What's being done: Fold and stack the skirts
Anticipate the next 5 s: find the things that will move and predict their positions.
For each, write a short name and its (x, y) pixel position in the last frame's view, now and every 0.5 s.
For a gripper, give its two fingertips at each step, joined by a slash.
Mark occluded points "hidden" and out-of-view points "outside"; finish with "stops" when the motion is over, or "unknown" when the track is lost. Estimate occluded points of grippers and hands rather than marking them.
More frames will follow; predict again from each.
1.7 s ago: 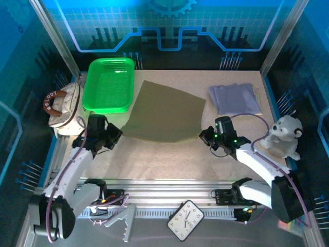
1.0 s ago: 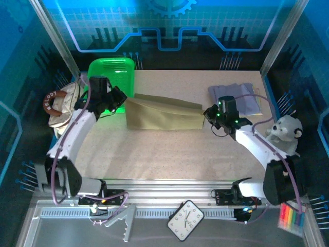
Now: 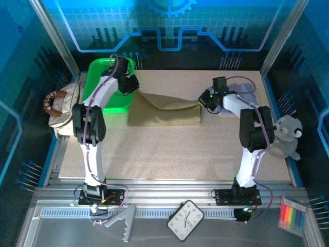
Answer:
olive green skirt: (162, 110) (165, 114) (167, 119) (169, 124) (168, 122) (169, 121) stops
robot's left gripper: (136, 89)/(137, 89) (150, 116)/(150, 116) (139, 120)/(140, 120) (130, 115)/(130, 115) (141, 97)/(141, 96) (135, 95)/(148, 88) (152, 104)/(165, 95) (147, 109)/(160, 100) (160, 100)/(168, 87) (154, 106)/(163, 93) (158, 112)/(166, 98)
robot's right gripper: (199, 102)/(199, 102) (198, 114)/(199, 114) (209, 119)/(210, 119) (211, 126)/(211, 126) (208, 118)/(208, 119) (204, 107)/(215, 116) (185, 107)/(197, 115) (188, 108)/(201, 116) (175, 96)/(183, 108) (183, 102)/(193, 113) (183, 109)/(194, 120)

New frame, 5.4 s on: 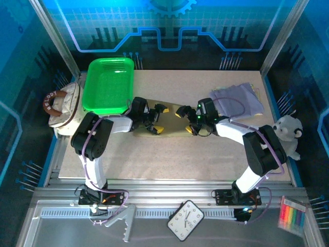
olive green skirt: (169, 119) (167, 123) (168, 125) (169, 126) (169, 126) (169, 126) (168, 126) (167, 125) stops
robot's left gripper: (163, 128)/(168, 112) (155, 134)/(160, 119) (140, 142)/(151, 128) (139, 131)/(153, 120) (128, 132)/(142, 122) (135, 129)/(149, 119) (150, 123)/(163, 114) (158, 120)/(168, 113) (170, 111)/(170, 111) (170, 112)/(172, 110) (172, 121)/(174, 120)
robot's right gripper: (177, 114)/(186, 127) (183, 122)/(194, 134) (184, 122)/(195, 134) (201, 124)/(212, 135) (202, 130)/(209, 140) (204, 132)/(207, 139) (202, 127)/(205, 134) (202, 128)/(204, 131) (203, 130)/(203, 130) (198, 113)/(199, 114) (200, 118)/(201, 118)

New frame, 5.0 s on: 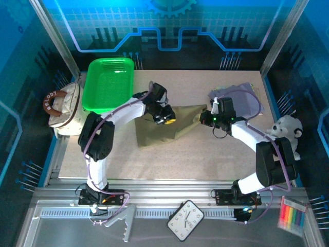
olive green skirt: (166, 124) (166, 125) (166, 126) (167, 127) (157, 128) (156, 128) (156, 129) (156, 130) (157, 131) (157, 131) (158, 133)
robot's left gripper: (172, 122)/(174, 120) (176, 138)/(177, 138) (136, 127)/(141, 123) (136, 135)/(138, 134) (137, 135)/(138, 135) (137, 136)/(138, 135) (139, 135)/(140, 135) (141, 135)/(142, 135) (135, 136)/(138, 133) (138, 129)/(141, 127) (149, 133)/(152, 131)
robot's right gripper: (200, 118)/(201, 118) (199, 119)/(200, 119) (201, 124)/(201, 125) (201, 124)/(202, 124) (160, 125)/(161, 125) (155, 138)/(155, 137) (151, 130)/(151, 129) (146, 138)/(146, 138) (144, 139)/(147, 138) (157, 113)/(158, 113) (169, 128)/(170, 128)

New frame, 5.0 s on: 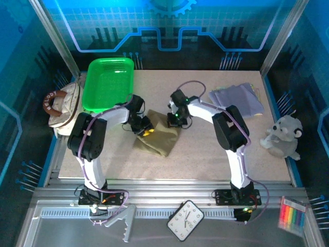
robot's left gripper: (149, 134)/(152, 132) (149, 121)/(157, 116) (131, 139)/(143, 127) (127, 136)/(140, 124) (126, 137)/(138, 129) (133, 134)/(139, 132) (136, 132)/(136, 132) (134, 135)/(134, 135) (133, 139)/(133, 138) (133, 138)/(134, 137) (128, 127)/(133, 123)
robot's right gripper: (169, 127)/(169, 127) (168, 128)/(174, 130) (162, 121)/(168, 120) (157, 122)/(157, 121) (156, 120)/(156, 120) (157, 118)/(157, 118) (153, 115)/(153, 115) (146, 114)/(147, 113) (158, 113)/(159, 113) (165, 131)/(166, 131) (166, 130)/(168, 130)

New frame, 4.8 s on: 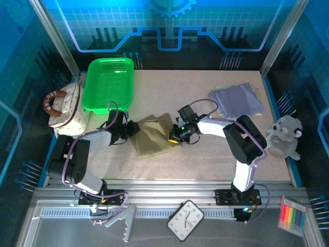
olive green skirt: (154, 135) (154, 135) (154, 135) (154, 134) (154, 132) (154, 130) (154, 130) (162, 122) (203, 99) (228, 96) (230, 102)
robot's left gripper: (137, 130)/(138, 129) (132, 127)/(137, 122) (135, 135)/(143, 123) (143, 130)/(150, 117) (145, 136)/(152, 123) (141, 141)/(148, 127) (141, 140)/(149, 126) (140, 139)/(149, 125) (124, 131)/(135, 118) (108, 132)/(120, 118) (81, 140)/(94, 126)
robot's right gripper: (169, 140)/(170, 141) (158, 117)/(164, 117) (160, 123)/(161, 122) (155, 116)/(155, 116) (152, 115)/(158, 113) (167, 123)/(183, 123) (167, 123)/(177, 126) (163, 128)/(163, 128) (213, 84)/(214, 84) (242, 95)/(243, 95) (232, 98)/(251, 100)

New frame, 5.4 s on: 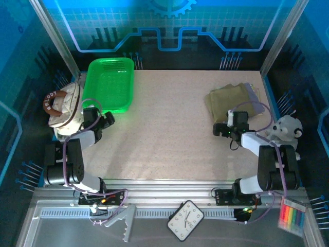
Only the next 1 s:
robot's left gripper: (94, 125)/(109, 117) (104, 120)/(121, 118) (103, 117)/(120, 115)
robot's right gripper: (216, 128)/(233, 129) (214, 115)/(231, 113) (213, 117)/(230, 114)

